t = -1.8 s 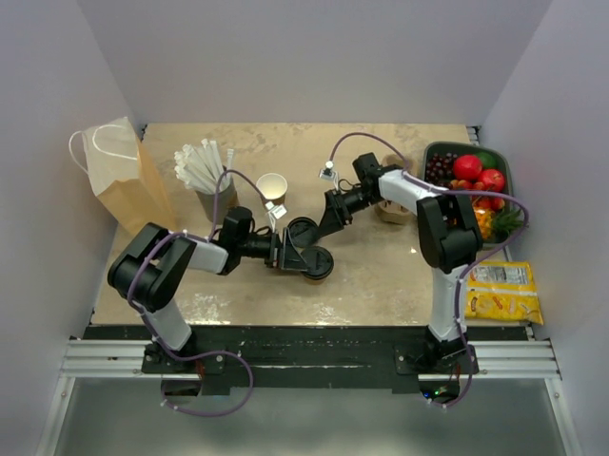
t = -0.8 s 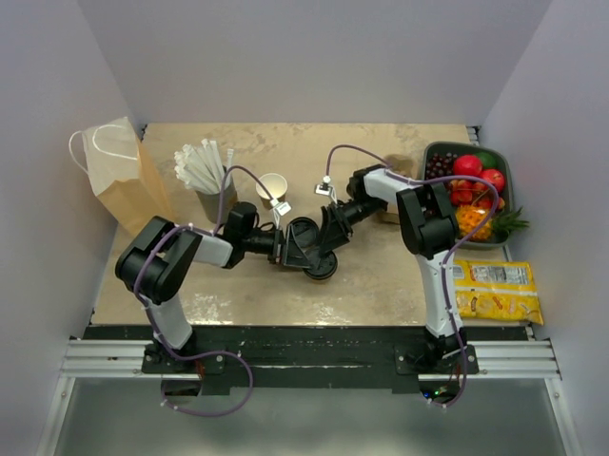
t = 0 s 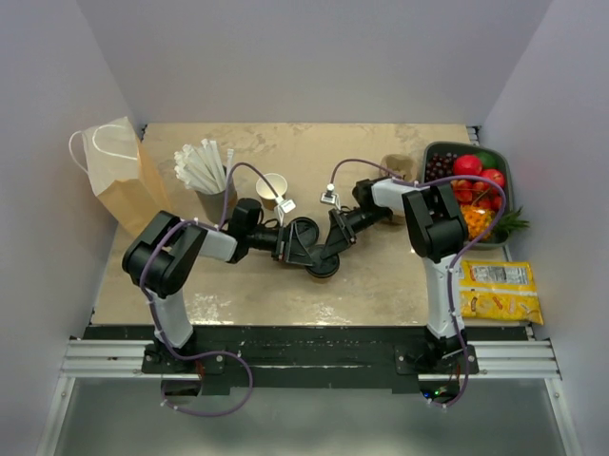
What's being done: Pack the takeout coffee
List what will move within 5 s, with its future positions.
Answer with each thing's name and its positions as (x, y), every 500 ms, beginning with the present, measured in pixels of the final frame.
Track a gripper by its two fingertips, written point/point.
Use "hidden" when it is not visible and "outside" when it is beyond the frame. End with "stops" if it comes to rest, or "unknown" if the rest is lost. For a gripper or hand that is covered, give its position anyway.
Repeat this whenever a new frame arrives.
robot's left gripper: (306, 262)/(315, 263) (307, 257)/(315, 261) (311, 264)/(321, 269) (313, 259)/(324, 266) (314, 254)/(325, 264) (314, 244)/(324, 253) (305, 239)/(318, 250) (303, 249)/(316, 256) (304, 253)/(316, 257) (305, 255)/(314, 257) (304, 249)/(314, 252)
robot's right gripper: (321, 257)/(322, 258) (321, 256)/(322, 258) (320, 256)/(322, 258) (320, 256)/(322, 258) (319, 250)/(319, 248) (317, 222)/(322, 213) (330, 218)/(336, 208) (335, 253)/(341, 248) (328, 256)/(335, 256) (328, 258)/(333, 262) (327, 253)/(332, 255)

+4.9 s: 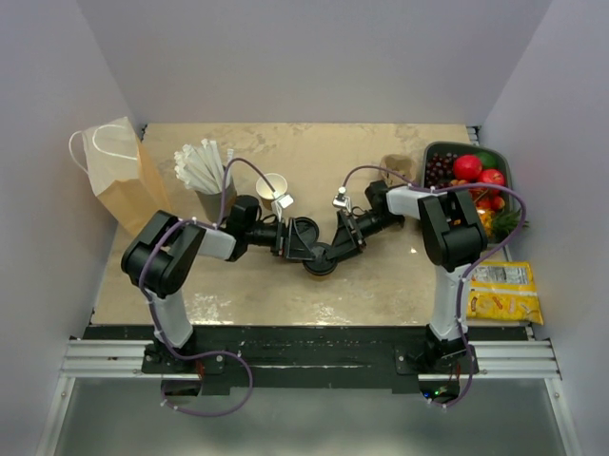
robot's left gripper: (305, 254)/(314, 256) (303, 239)/(314, 244) (288, 203)/(304, 215) (274, 200)/(290, 221) (268, 201)/(286, 221) (266, 197)/(285, 216) (265, 197)/(285, 216) (264, 196)/(284, 215) (264, 198)/(284, 216) stops
robot's right gripper: (328, 257)/(333, 261) (326, 239)/(332, 234) (351, 171)/(365, 153) (387, 190)/(390, 168) (385, 180)/(403, 169) (389, 177)/(406, 175) (389, 180)/(407, 179) (390, 184)/(406, 183) (392, 184)/(404, 184) (393, 184)/(404, 183) (395, 177)/(406, 177)

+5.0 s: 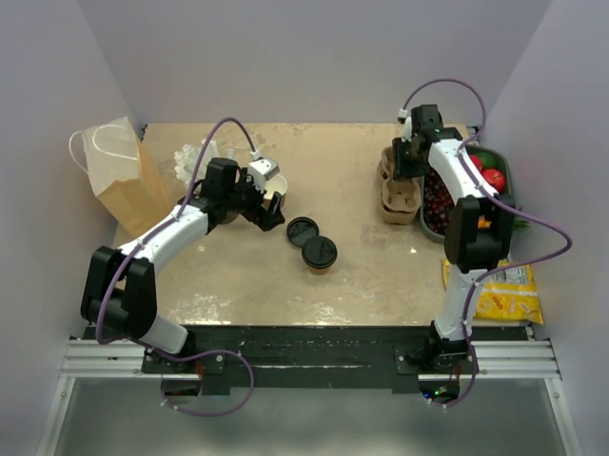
brown paper bag: (129, 182) (129, 182) (129, 182) (129, 182) (129, 182) (129, 182) (129, 182) (129, 179) (126, 181) (153, 217) (191, 249)
cardboard cup carrier: (400, 180) (394, 161) (388, 156) (386, 163) (383, 164) (382, 166) (380, 167) (378, 164) (370, 158) (363, 151) (353, 144)
robot's left gripper: (263, 202)/(283, 219) (267, 173)/(287, 194) (168, 92)/(206, 112) (40, 95)/(91, 95) (47, 125)/(87, 125) (58, 133)/(90, 134) (62, 137)/(80, 137) (75, 132)/(75, 132) (63, 107)/(63, 107) (109, 152)/(109, 152) (161, 183)/(161, 183)
robot's right gripper: (395, 177)/(406, 177) (388, 157)/(398, 156) (382, 157)/(391, 155) (381, 165)/(390, 162) (378, 167)/(387, 164) (376, 168)/(385, 165) (375, 169)/(384, 167) (374, 169)/(383, 167) (366, 162)/(374, 158) (358, 152)/(367, 147) (349, 147)/(358, 141)

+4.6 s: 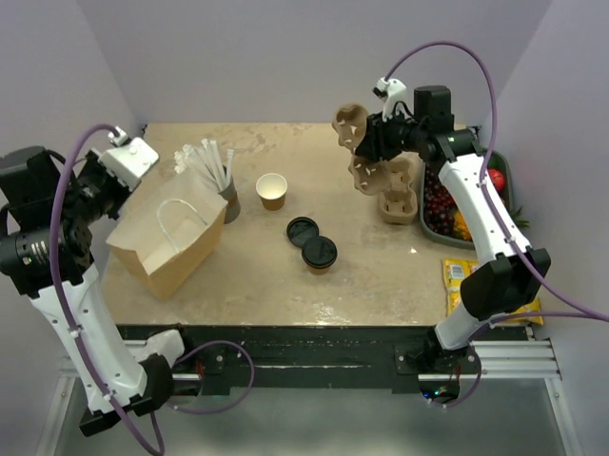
brown paper bag: (168, 236) (200, 249) (234, 238) (243, 245) (243, 246) (240, 244) (238, 241) stops
cardboard cup carrier: (362, 149) (351, 142) (344, 133) (315, 189) (285, 234) (257, 235) (246, 244) (243, 231) (244, 239) (245, 252) (242, 254)
robot's left gripper: (130, 173)/(130, 173) (167, 174)/(167, 174) (211, 192)/(211, 192) (227, 205)/(227, 205) (228, 198)/(228, 198) (227, 197)/(227, 197) stops
robot's right gripper: (357, 151)/(366, 146) (346, 143)/(354, 135) (342, 140)/(350, 128) (317, 200)/(320, 184) (288, 247)/(285, 231) (259, 238)/(258, 222) (254, 258)/(251, 243) (246, 236)/(246, 220) (245, 258)/(242, 244) stops

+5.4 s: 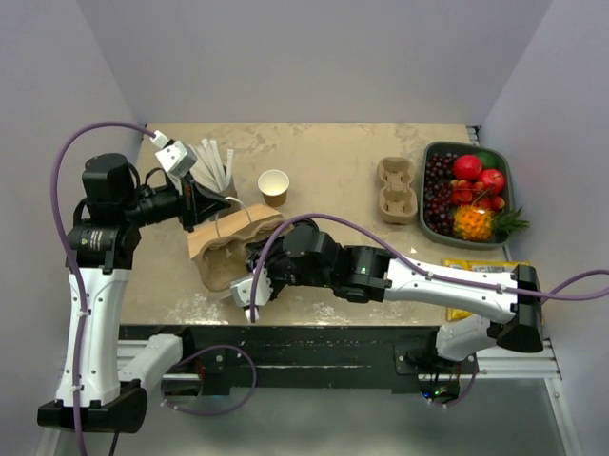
cardboard cup carrier: (244, 256) (241, 259) (244, 260) (249, 257) (252, 251) (253, 244) (259, 238) (265, 238) (262, 244) (259, 249) (254, 255)
robot's right gripper: (250, 260)/(245, 248) (244, 268)/(239, 256) (250, 262)/(245, 250) (257, 263)/(251, 252) (259, 256)/(253, 246) (258, 247)/(251, 238) (266, 243)/(258, 233) (273, 241)/(266, 231) (271, 246)/(263, 238) (265, 251)/(257, 243) (257, 259)/(249, 252)

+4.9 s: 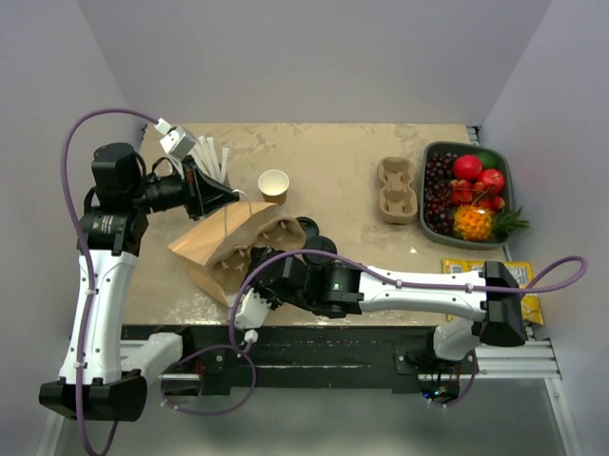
brown paper bag: (229, 250) (224, 261) (222, 265) (218, 269) (220, 270) (223, 270) (226, 269) (228, 264) (230, 259) (238, 260) (244, 261)
cardboard cup carrier: (257, 254) (244, 258) (239, 262) (235, 266) (232, 268) (228, 270) (231, 266) (242, 255) (251, 238) (252, 245) (252, 250)
robot's left gripper: (238, 194)/(238, 194) (241, 203)/(241, 203) (240, 206)/(240, 206) (239, 204)/(239, 204) (240, 203)/(240, 203) (240, 203)/(240, 203) (241, 207)/(241, 207) (236, 209)/(236, 209) (235, 211)/(235, 211) (234, 200)/(234, 200) (233, 194)/(233, 194)
robot's right gripper: (260, 259)/(251, 251) (248, 264)/(241, 254) (246, 272)/(238, 262) (241, 272)/(234, 260) (235, 276)/(228, 264) (236, 275)/(230, 261) (237, 277)/(232, 264) (244, 270)/(238, 257) (254, 244)/(251, 231) (247, 246)/(244, 234) (260, 259)/(257, 248)

